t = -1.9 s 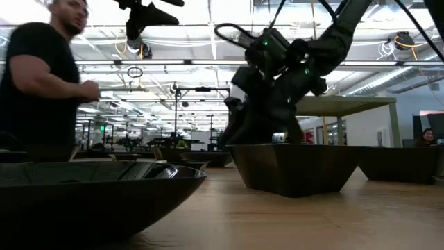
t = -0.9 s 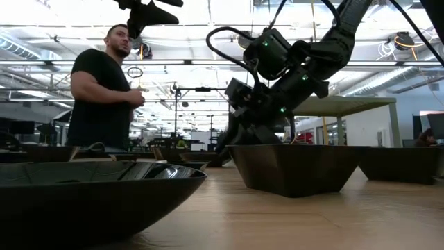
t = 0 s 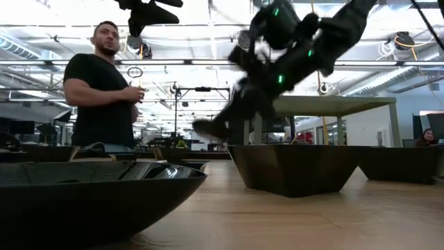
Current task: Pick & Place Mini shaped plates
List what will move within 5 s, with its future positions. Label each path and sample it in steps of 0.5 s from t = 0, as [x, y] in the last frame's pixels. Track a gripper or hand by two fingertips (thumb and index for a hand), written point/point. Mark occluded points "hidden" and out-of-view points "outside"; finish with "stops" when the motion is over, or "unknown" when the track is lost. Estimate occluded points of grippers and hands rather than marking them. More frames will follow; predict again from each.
small black shallow plate: [211, 129] [246, 35] [323, 62] [322, 82] [327, 92] [331, 94] stops
hand on the left: [141, 87]/[145, 91] [114, 79]/[119, 85] [37, 66]/[44, 72] outside outside outside outside outside outside outside outside
hand on the right: [138, 87]/[144, 95] [109, 78]/[103, 83] [40, 65]/[20, 69] outside outside outside outside outside outside outside outside
robot's left gripper: [181, 21]/[182, 5] [182, 18]/[184, 2] [180, 23]/[185, 10] [178, 26]/[184, 14] stops
robot's right gripper: [214, 117]/[214, 117] [245, 28]/[245, 28] [316, 57]/[316, 57] [318, 85]/[318, 85] [325, 91]/[325, 91] [326, 92]/[326, 92] [330, 92]/[330, 90] [330, 78]/[330, 77] [320, 82]/[324, 82] [314, 92]/[322, 92] [317, 94]/[322, 94]

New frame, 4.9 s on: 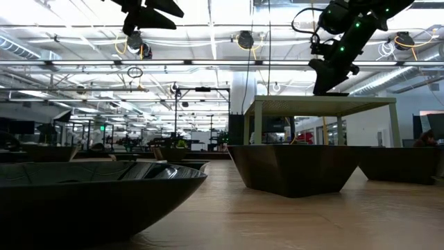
black square mini bowl: [50, 154] [50, 154] [50, 154] [50, 154] [50, 154] [50, 154] [45, 154] [82, 121] [184, 58] [249, 70] [264, 78]
robot's left gripper: [178, 26]/[184, 15] [178, 26]/[184, 15] [178, 26]/[184, 15] [158, 60]/[166, 52] [64, 118]/[69, 122] [55, 141]/[58, 148] [55, 155]/[57, 160] [78, 132]/[78, 132] [202, 38]/[202, 38] [260, 55]/[260, 55] [276, 70]/[276, 71]
robot's right gripper: [315, 93]/[322, 93] [321, 94]/[321, 94] [323, 86]/[324, 86] [307, 64]/[311, 66] [303, 57]/[305, 60] stops

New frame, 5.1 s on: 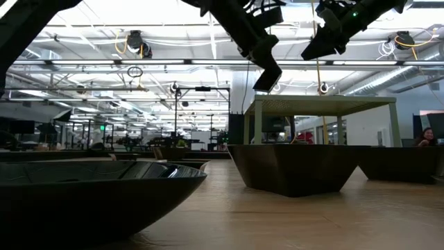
black square mini bowl: [267, 80] [261, 85] [261, 85] [262, 86] [262, 87] [263, 87] [266, 88] [273, 91] stops
robot's left gripper: [276, 71]/[276, 71] [270, 72]/[271, 73] [270, 72]/[271, 72] [271, 72]/[272, 72] [271, 73]/[272, 73] [271, 73]/[272, 73] [274, 64]/[280, 64] [249, 43]/[258, 42] [197, 16]/[205, 11] [181, 10]/[186, 4] [168, 15]/[172, 11]
robot's right gripper: [302, 56]/[305, 59] [302, 56]/[305, 59] [302, 56]/[305, 59] [302, 56]/[305, 59] [302, 56]/[305, 59] [302, 56]/[305, 59] [302, 56]/[305, 59] [302, 56]/[304, 59] [318, 72]/[313, 76] [360, 105]/[343, 112] [373, 154]/[355, 158]

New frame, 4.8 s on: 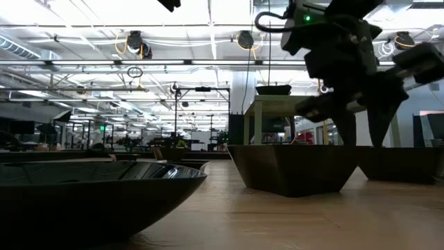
black square mini bowl: [399, 165] [401, 147] [340, 89] [284, 61] [272, 70] [272, 77] [273, 84] [272, 90] stops
robot's left gripper: [174, 12]/[179, 7] [165, 16]/[169, 12] [164, 17]/[169, 13] [171, 14]/[178, 9] [171, 14]/[178, 9] [171, 14]/[178, 9] [171, 14]/[178, 9] [171, 14]/[178, 9] [175, 24]/[182, 19] [155, 82]/[158, 75] [155, 112]/[152, 104]
robot's right gripper: [370, 139]/[351, 144] [377, 161]/[375, 161] [339, 82]/[339, 82] [283, 58]/[283, 58] [277, 80]/[277, 80] [283, 83]/[283, 83] [284, 84]/[285, 85] [280, 69]/[287, 75] [286, 35]/[292, 42] [287, 29]/[292, 36] [287, 31]/[292, 37]

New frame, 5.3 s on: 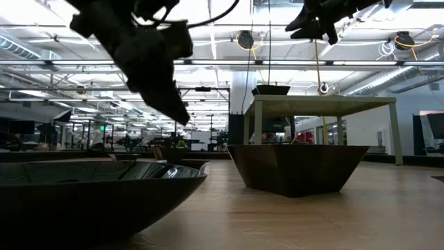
flat black rectangular plate: [182, 169] [184, 166] [193, 153] [215, 168] [216, 168] [216, 168] [216, 168] [218, 168] [218, 148] [233, 93] [275, 65]
robot's left gripper: [188, 123]/[188, 119] [179, 141]/[177, 138] [186, 169]/[184, 169] [217, 142]/[219, 142] [216, 90]/[219, 84] [192, 22]/[196, 9] [185, 1]/outside outside [183, 3]/outside [183, 4]/outside [182, 7]/outside
robot's right gripper: [287, 31]/[292, 37] [285, 36]/[289, 42] [282, 42]/[287, 47] [280, 47]/[285, 52] [268, 34]/[268, 42] [239, 67]/[235, 76] [213, 124]/[209, 132] [214, 160]/[213, 163] [217, 159]/[217, 159] [223, 76]/[223, 76] [291, 61]/[291, 61]

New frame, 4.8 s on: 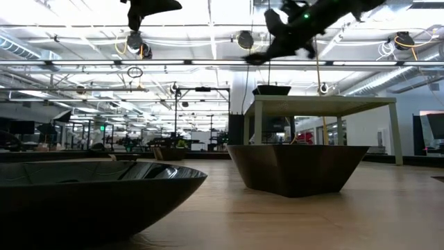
flat black rectangular plate: [260, 58] [298, 76] [300, 82] [301, 92] [302, 94] hidden hidden hidden hidden hidden hidden
black hexagonal bowl: [297, 169] [297, 169] [297, 169] [297, 169] [297, 169] [297, 169] [297, 169] [297, 169] [297, 169] [297, 169] [310, 170]
robot's left gripper: [183, 5]/outside [181, 7]/outside [181, 11]/outside [181, 13]/[186, 0] [181, 13]/[186, 0] [180, 17]/[185, 5] [168, 70]/[174, 58] [174, 71]/[181, 58] [174, 86]/[180, 76] [169, 82]/[173, 67] [164, 86]/[167, 71]
robot's right gripper: [264, 57]/[264, 57] [304, 75]/[304, 75] [308, 81]/[308, 81] [307, 92]/[307, 92] [303, 89]/[308, 91] [304, 62]/[312, 67] [287, 39]/[289, 48] [282, 50]/[278, 61] [278, 64]/[270, 76] [258, 81]/[247, 100] [270, 117]/[253, 135]

